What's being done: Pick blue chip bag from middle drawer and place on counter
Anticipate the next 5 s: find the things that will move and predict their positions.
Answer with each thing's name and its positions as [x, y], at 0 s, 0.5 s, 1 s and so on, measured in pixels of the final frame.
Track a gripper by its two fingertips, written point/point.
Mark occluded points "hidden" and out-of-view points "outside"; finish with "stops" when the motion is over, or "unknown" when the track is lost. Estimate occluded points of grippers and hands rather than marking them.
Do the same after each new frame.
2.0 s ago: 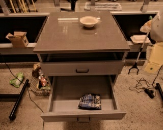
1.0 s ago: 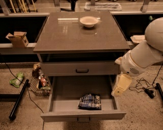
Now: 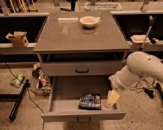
robot gripper: [106, 107]/[109, 78] [103, 109]/[106, 82] [99, 108]/[101, 83] [95, 107]/[97, 83] [93, 106]/[95, 84] [92, 106]/[93, 84] [91, 106]/[92, 85] [90, 107]/[91, 87] [89, 109]/[90, 88] [89, 106]/[90, 93] [89, 104]/[90, 99]

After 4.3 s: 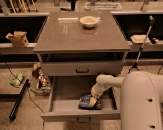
blue chip bag: [90, 102] [90, 102] [91, 101] [95, 95] [97, 91] [98, 89] [98, 86] [101, 80] [101, 76] [100, 69] [97, 58]
robot gripper: [89, 107]/[90, 91] [89, 105]/[90, 97] [91, 101]/[91, 96] [95, 95]/[95, 91] [97, 91]/[97, 87] [97, 89]/[98, 85] [98, 87]/[98, 82] [101, 80]/[101, 75] [101, 76]/[101, 71] [100, 70]/[99, 64] [96, 58]/[95, 52]

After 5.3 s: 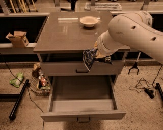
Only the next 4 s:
blue chip bag: [96, 58] [97, 51] [96, 40] [97, 31] [99, 27] [99, 28] [99, 30] [100, 28] [100, 28]
robot gripper: [96, 58]/[94, 52] [97, 51]/[96, 45] [97, 40]/[96, 34] [98, 31]/[97, 26] [99, 27]/[99, 22] [99, 28]/[99, 21] [97, 31]/[98, 19] [100, 36]/[103, 11] [103, 34]/[108, 5]

